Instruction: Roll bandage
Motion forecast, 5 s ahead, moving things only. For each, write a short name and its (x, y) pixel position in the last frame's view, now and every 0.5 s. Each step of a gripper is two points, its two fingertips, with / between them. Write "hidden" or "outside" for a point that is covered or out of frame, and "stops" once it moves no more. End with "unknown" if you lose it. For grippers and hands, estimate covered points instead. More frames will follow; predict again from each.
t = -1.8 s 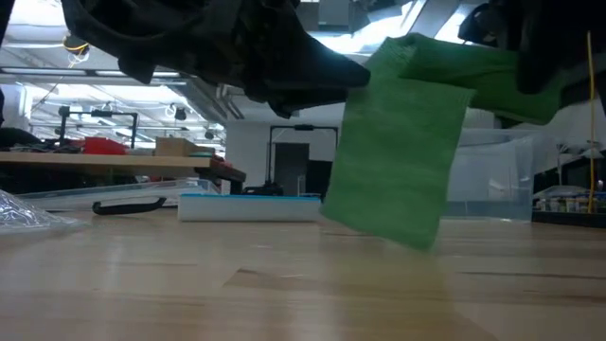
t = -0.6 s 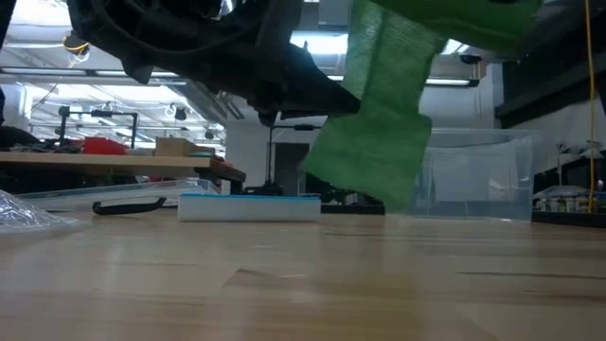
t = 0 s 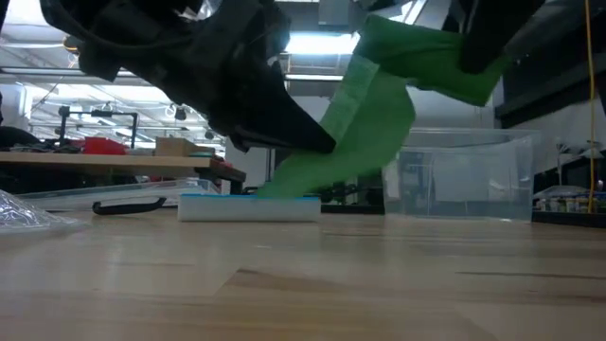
green bandage roll: (390, 95) (388, 99) (383, 97) (364, 69) (345, 41) (330, 24) (332, 46) (334, 47) (335, 47) (334, 44) (334, 35)
robot's left gripper: (332, 148)/(332, 148) (323, 174)/(325, 173) (296, 197)/(298, 193) (320, 78)/(324, 75) (333, 112)/(336, 110) (338, 129)/(348, 121) (361, 66)/(371, 42) (365, 36)/(376, 5) (365, 14)/outside (364, 10)/outside outside
robot's right gripper: (466, 77)/(462, 82) (532, 57)/(522, 68) (443, 68)/(441, 73) (380, 23)/(382, 31) outside outside outside/(371, 7) outside outside outside outside

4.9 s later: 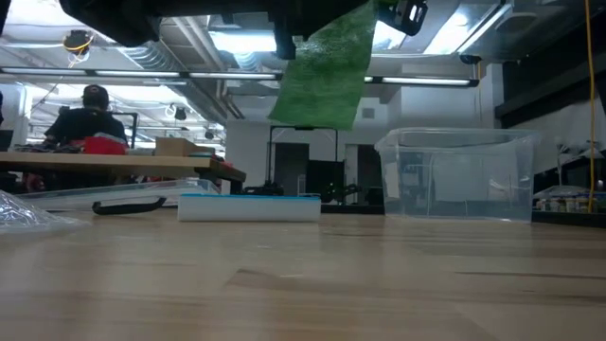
green bandage roll: (333, 36) (335, 29) (333, 19) (330, 27) (332, 38) (336, 45) (346, 64) (356, 83) (358, 64) stops
robot's left gripper: outside outside outside outside outside outside outside (385, 20)/(387, 11) outside stops
robot's right gripper: outside outside outside outside outside (458, 22)/(450, 33) (527, 94)/(517, 100) (510, 58)/(499, 77) (467, 93)/(459, 107) (423, 84)/(410, 103) (410, 68)/(389, 89)

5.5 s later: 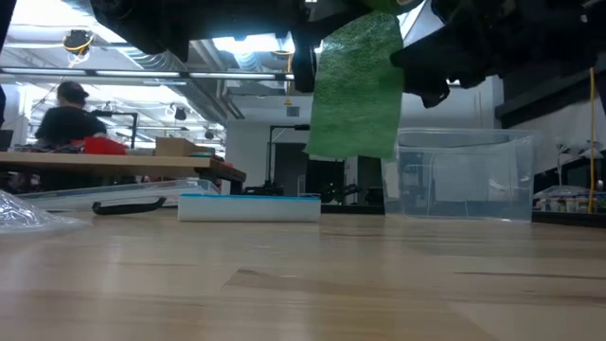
green bandage roll: (362, 64) (371, 64) (380, 94) (399, 128) (406, 135) (403, 124) (407, 140) (409, 153) (388, 167) (386, 153) (405, 117)
robot's left gripper: outside outside (376, 72)/(379, 62) (363, 113)/(367, 105) (350, 141)/(355, 134) (337, 162)/(341, 156) (329, 173)/(333, 167) (312, 190)/(317, 185) (261, 226)/(267, 221) (271, 209)/(277, 204) (301, 102)/(304, 97)
robot's right gripper: (390, 63)/(378, 82) (383, 69)/(382, 70) (382, 79)/(382, 80) (416, 102)/(416, 102) (433, 105)/(433, 105) (426, 73)/(426, 73) (450, 106)/(450, 106) (461, 115)/(461, 115) (474, 128)/(474, 128) (479, 123)/(479, 123) (480, 123)/(480, 123)

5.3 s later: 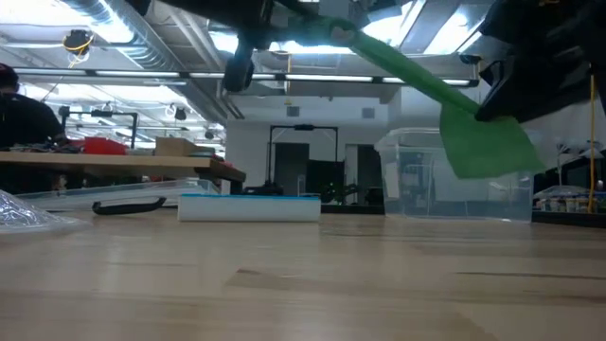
green bandage roll: (417, 95) (406, 88) (396, 81) (398, 73) (400, 65) (398, 66) (386, 89) (390, 72) (388, 56) (387, 46) (386, 42)
robot's left gripper: (331, 36)/(333, 29) (346, 13)/(348, 6) outside outside outside outside (361, 41)/(364, 35) (369, 14)/(371, 7) outside outside outside
robot's right gripper: (478, 120)/(478, 120) (446, 119)/(446, 119) (423, 144)/(422, 143) (421, 142)/(417, 140) (421, 142)/(416, 140) (406, 124)/(404, 125) (402, 119)/(400, 120) (401, 121)/(400, 118) (403, 127)/(402, 123) (412, 131)/(412, 130) (409, 139)/(409, 139)

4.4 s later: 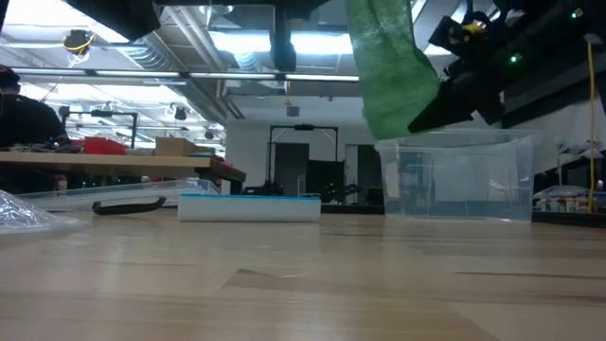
green bandage roll: (387, 47) (386, 42) (383, 42) (383, 42) (385, 51) (388, 62) (383, 65) (378, 68) (376, 69) (386, 62) (312, 98)
robot's left gripper: outside outside outside outside outside outside (356, 26)/(359, 20) outside outside outside outside
robot's right gripper: (409, 130)/(409, 129) (410, 136)/(410, 136) (407, 143)/(407, 143) (408, 144)/(406, 143) (415, 152)/(413, 149) (419, 154)/(415, 153) (418, 153)/(415, 152) (419, 152)/(413, 152) (424, 140)/(407, 143) (479, 185)/(452, 181) (494, 194)/(465, 189)

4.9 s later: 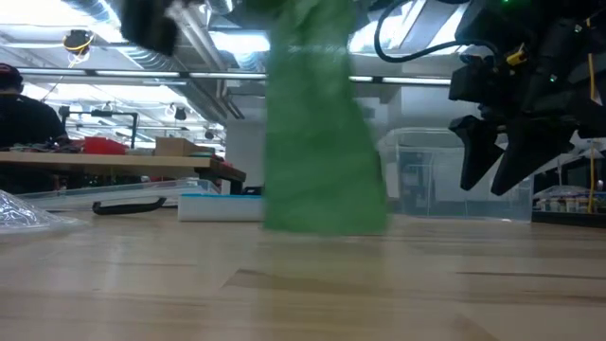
green bandage roll: (317, 95) (290, 112) (311, 134) (332, 157) (341, 178) (353, 179) (356, 180) (358, 182) (360, 182) (369, 211) (372, 210)
robot's left gripper: outside (265, 18)/(269, 11) (287, 60)/(291, 54) (336, 106)/(339, 100) (354, 154)/(357, 148) (361, 146)/(363, 141) (354, 154)/(364, 137) (352, 155)/(364, 134) (349, 156)/(361, 136) (363, 152)/(375, 132) (392, 146)/(402, 126)
robot's right gripper: (494, 194)/(465, 189) (494, 193)/(465, 188) (475, 182)/(449, 179) (445, 172)/(429, 165) (446, 172)/(429, 166) (443, 172)/(428, 164) (443, 172)/(427, 164) (443, 172)/(427, 164) (443, 172)/(427, 164) (443, 171)/(427, 164) (455, 171)/(434, 169)

